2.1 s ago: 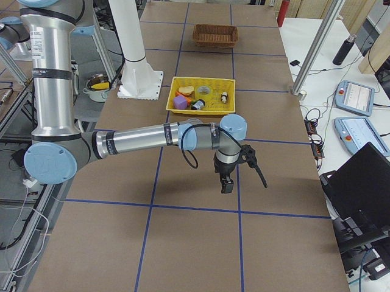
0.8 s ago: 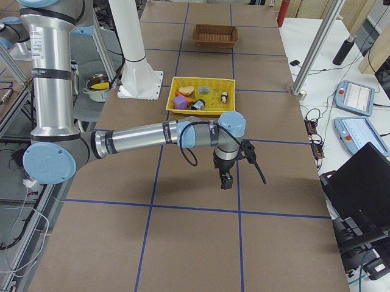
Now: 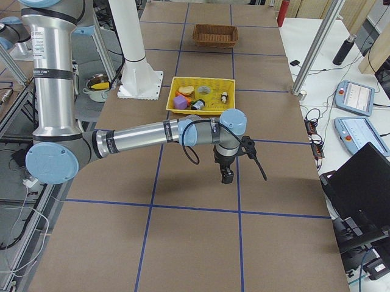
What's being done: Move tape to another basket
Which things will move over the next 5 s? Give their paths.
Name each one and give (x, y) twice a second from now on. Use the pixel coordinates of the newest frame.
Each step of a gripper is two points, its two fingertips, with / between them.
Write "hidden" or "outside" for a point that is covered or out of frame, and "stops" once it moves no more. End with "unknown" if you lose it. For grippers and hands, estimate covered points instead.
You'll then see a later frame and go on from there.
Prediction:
yellow tape roll: (204, 92) (204, 92) hidden hidden (204, 92) (204, 92) (204, 92) (204, 92) (205, 88) (206, 83) (210, 73)
robot's right gripper: (217, 163)/(224, 181) (223, 147)/(232, 163) (225, 119)/(233, 134) (219, 93)/(227, 105) (206, 86)/(214, 96) (204, 89)/(212, 99) (203, 90)/(210, 100) (204, 92)/(210, 101) (206, 96)/(208, 99) (207, 89)/(208, 92) (210, 74)/(210, 77)

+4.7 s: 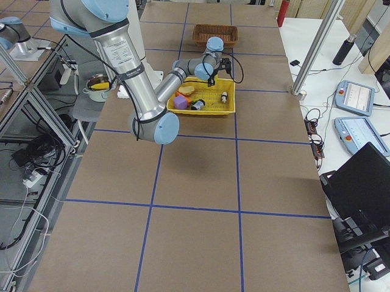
yellow tape roll: (208, 78) (212, 69) (215, 60) (215, 56) (214, 52) (212, 48) (208, 43) (205, 39) (203, 37) (201, 35) (199, 34)
robot's left gripper: (217, 0)/(217, 4) (221, 6)/(219, 8) (225, 15)/(223, 15) (226, 21)/(224, 21) (228, 30)/(224, 30) (222, 37)/(223, 32) (216, 33)/(221, 25) (210, 33)/(214, 21) (208, 33)/(212, 20) (206, 33)/(211, 20) (201, 33)/(206, 20)
robot's right gripper: (208, 83)/(209, 86) (210, 68)/(210, 71) (211, 61)/(210, 64) (210, 58)/(210, 62) (211, 59)/(210, 63) (210, 56)/(209, 60) (206, 51)/(205, 54) (205, 46)/(203, 50) (201, 43)/(200, 46) (199, 40)/(197, 43) (196, 40)/(195, 43)

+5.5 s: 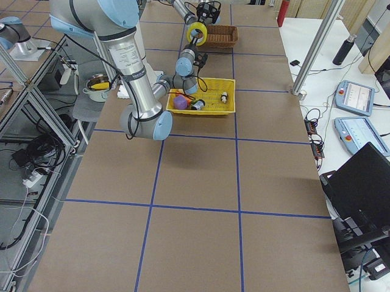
yellow tape roll: (197, 33) (196, 33) (195, 33) (203, 29) (213, 26) (223, 27) (228, 27) (226, 25) (225, 23) (223, 23) (220, 27)
robot's left gripper: (197, 32)/(202, 20) (195, 31)/(198, 23) (196, 29)/(197, 25) (197, 27)/(198, 24) (214, 21)/(215, 18) (226, 24)/(227, 22) (231, 29)/(232, 28) (231, 28)/(231, 27) (228, 23)/(229, 24) (220, 26)/(220, 27) (215, 29)/(216, 31)
robot's right gripper: (194, 40)/(193, 43) (194, 40)/(193, 43) (195, 37)/(192, 45) (200, 38)/(194, 52) (219, 50)/(215, 66) (239, 73)/(237, 90) (246, 100)/(245, 119) (248, 122)/(248, 141) (247, 143)/(251, 162) (240, 161)/(245, 180) (237, 161)/(242, 180)

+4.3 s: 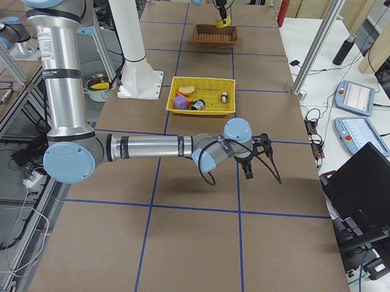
yellow tape roll: (224, 22) (221, 26) (218, 30) (217, 33) (217, 35) stops
robot's left gripper: (223, 25)/(223, 26) (217, 27)/(217, 29) (216, 33)/(216, 34) (216, 37)/(217, 38) (216, 39)/(217, 40) (216, 40)/(217, 41) (216, 38)/(217, 42) (219, 29)/(221, 33) (225, 8)/(224, 13) outside/(224, 3) outside/(224, 2)
robot's right gripper: (244, 155)/(249, 174) (237, 162)/(242, 181) (237, 160)/(243, 179) (236, 158)/(243, 176) (235, 156)/(241, 174) (235, 155)/(242, 173) (235, 152)/(241, 170) (235, 151)/(241, 169) (238, 153)/(244, 172) (234, 163)/(239, 183) (231, 167)/(235, 187)

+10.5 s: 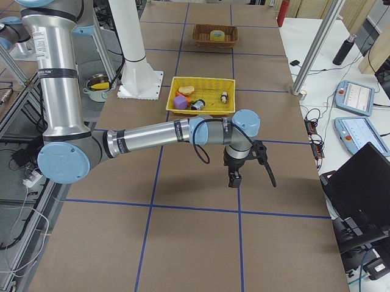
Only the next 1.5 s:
robot's right gripper: (226, 166)/(231, 185) (222, 169)/(226, 190) (217, 175)/(219, 195) (217, 173)/(219, 193)

